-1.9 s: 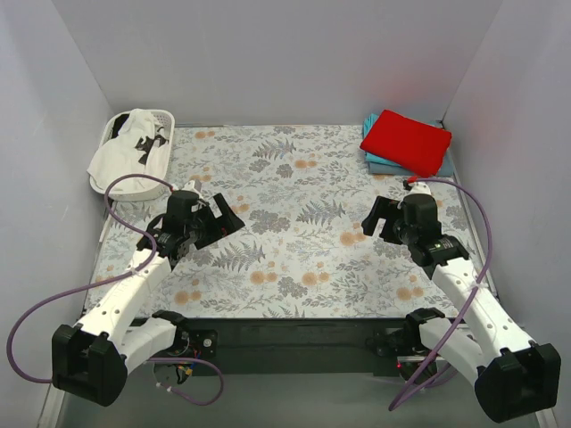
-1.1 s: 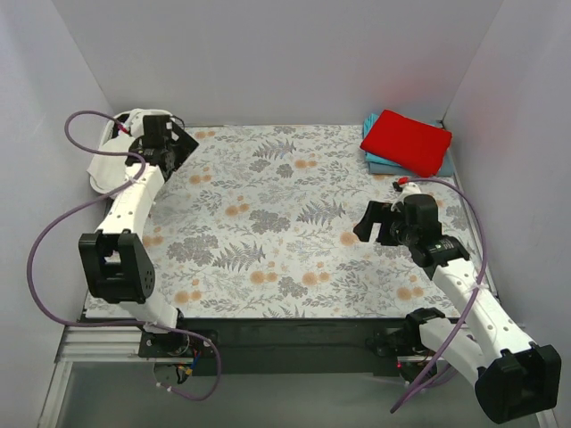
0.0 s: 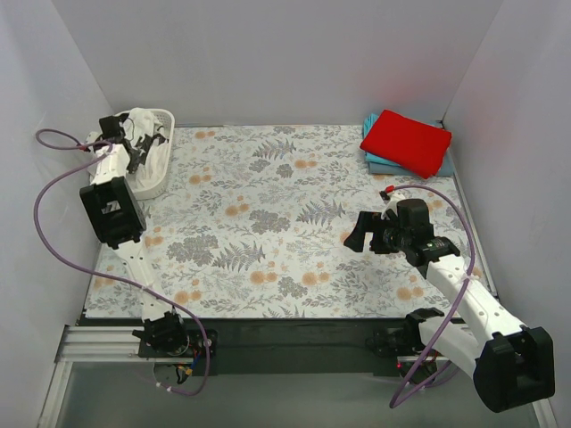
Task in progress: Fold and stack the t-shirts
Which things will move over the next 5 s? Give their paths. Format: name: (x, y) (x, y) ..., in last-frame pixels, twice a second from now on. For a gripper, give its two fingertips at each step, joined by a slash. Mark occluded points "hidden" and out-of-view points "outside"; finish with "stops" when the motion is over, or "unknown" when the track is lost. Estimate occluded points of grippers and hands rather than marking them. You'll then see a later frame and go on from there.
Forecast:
white t-shirt with black print: (133, 150) (136, 147) (137, 113) (184, 114) (238, 160) (285, 199) (285, 199) (285, 199) (288, 196) (291, 193) (286, 197)
robot's left gripper: (135, 168)/(136, 166) (120, 113)/(121, 112) (118, 35)/(119, 34) (232, 49)/(234, 49) (288, 206)/(304, 200) (209, 215)/(220, 203) (212, 235)/(222, 224) (215, 238)/(222, 231) (212, 230)/(213, 229) (172, 199)/(172, 197) (175, 182)/(176, 181)
robot's right gripper: (345, 241)/(368, 242) (345, 241)/(368, 241) (345, 239)/(368, 239) (350, 233)/(374, 232) (352, 227)/(377, 228) (329, 223)/(351, 222) (306, 203)/(324, 199) (304, 204)/(320, 198) (319, 193)/(319, 193) (407, 167)/(407, 167) (394, 174)/(394, 174)

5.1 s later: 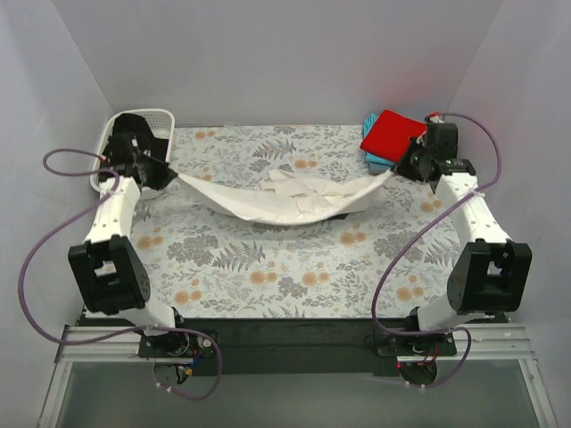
white t-shirt with black print: (285, 198) (290, 171) (288, 180) (285, 192) (285, 192) (285, 192) (285, 192) (289, 202) stops
robot's left gripper: (175, 174)/(176, 173) (120, 87)/(121, 85) (194, 247)/(195, 246) (188, 241)/(188, 240) stops
robot's right gripper: (393, 167)/(393, 167) (424, 105)/(424, 105) (380, 242)/(387, 248) (320, 221)/(329, 222) (300, 228)/(315, 228) (305, 232)/(307, 232) (314, 225)/(314, 225) (356, 273)/(364, 275) (364, 270)/(381, 275) (349, 261)/(361, 263) (353, 260)/(359, 262)

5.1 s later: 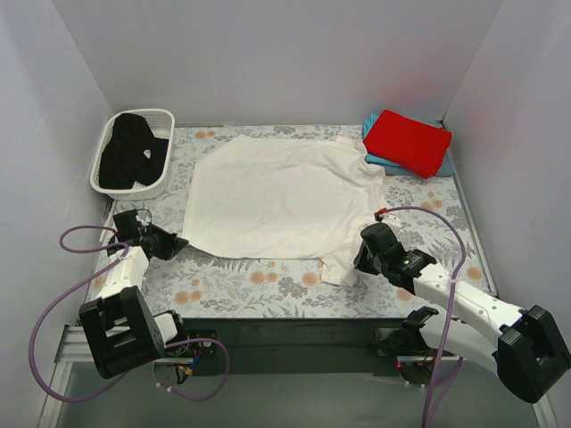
robot's left gripper: (186, 241)/(187, 240) (187, 243)/(187, 242) (186, 245)/(186, 242) (183, 247)/(184, 243) (178, 250)/(179, 246) (178, 256)/(181, 247) (177, 266)/(180, 257) (179, 263)/(180, 260) (179, 261)/(179, 260) (176, 258)/(176, 257) (167, 225)/(168, 224)
robot's right gripper: (356, 260)/(359, 261) (369, 272)/(369, 272) (364, 278)/(387, 286) (389, 253)/(405, 262) (387, 254)/(389, 256) (381, 249)/(389, 253) (381, 246)/(389, 251) (381, 249)/(391, 254) (384, 252)/(400, 261) (385, 259)/(390, 262) (388, 231)/(388, 231)

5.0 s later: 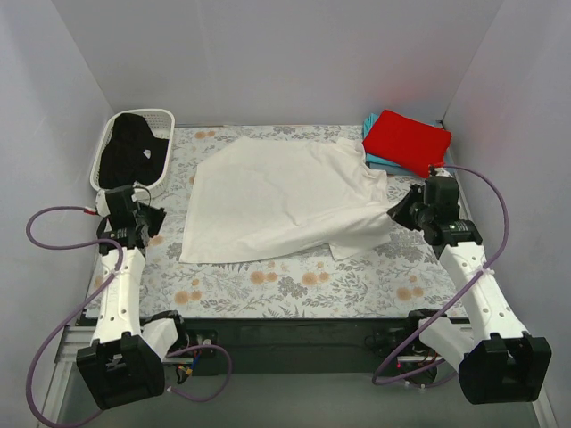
white t-shirt with black print: (285, 199) (286, 200) (286, 200) (282, 188) (277, 174) (278, 183) (268, 161) (269, 166) (275, 180) (276, 188) (279, 197)
robot's left gripper: (162, 216)/(163, 213) (176, 268)/(180, 255) (180, 263)/(184, 253) (177, 240)/(178, 238) (114, 123)/(115, 121) (102, 102)/(103, 100) (139, 84)/(139, 83) (117, 68)/(117, 66) (171, 204)/(172, 202) (168, 223)/(169, 221) (163, 240)/(164, 239)
robot's right gripper: (390, 212)/(390, 212) (384, 231)/(384, 231) (382, 233)/(382, 233) (383, 222)/(383, 222) (422, 137)/(422, 137) (441, 118)/(441, 118) (383, 94)/(383, 94) (393, 73)/(393, 73) (369, 202)/(369, 202) (373, 230)/(373, 230) (380, 253)/(380, 253)

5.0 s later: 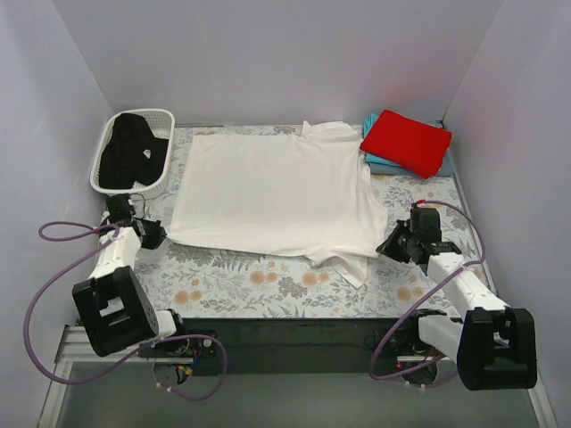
robot's left gripper: (163, 236)/(164, 235) (163, 245)/(163, 243) (166, 250)/(166, 248) (166, 249)/(166, 247) (166, 248)/(166, 247) (164, 249)/(164, 247) (164, 251)/(164, 250) (165, 241)/(165, 240) (172, 217)/(172, 216) (173, 212)/(174, 211) (172, 207)/(173, 206)
robot's right gripper: (379, 249)/(379, 249) (382, 259)/(383, 260) (363, 262)/(373, 266) (352, 278)/(367, 281) (359, 285)/(359, 285) (359, 295)/(359, 295) (360, 283)/(360, 283) (360, 242)/(360, 242) (365, 226)/(365, 226) (367, 218)/(367, 218) (361, 207)/(361, 207)

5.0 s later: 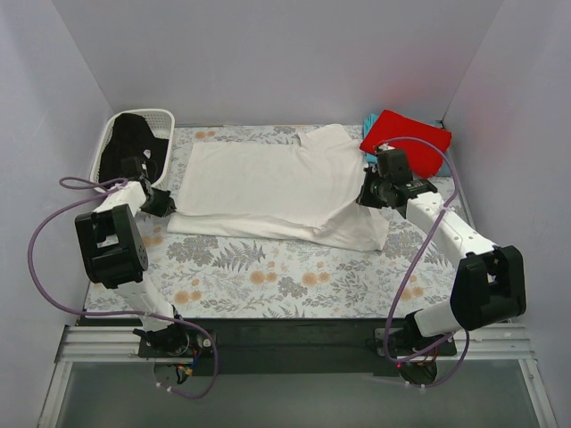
robot's left gripper: (173, 210)/(174, 209) (174, 210)/(174, 209) (173, 207)/(173, 206) (174, 204)/(174, 202) (176, 203)/(176, 202) (174, 201)/(178, 190) (190, 210)/(193, 202) (196, 216)/(200, 209) stops
robot's right gripper: (358, 200)/(358, 200) (358, 191)/(358, 191) (361, 188)/(361, 188) (360, 192)/(360, 192) (359, 189)/(359, 189) (355, 184)/(365, 186) (336, 203)/(350, 205) (320, 212)/(331, 213) (309, 186)/(321, 187) (331, 215)/(345, 214) (325, 218)/(341, 216)

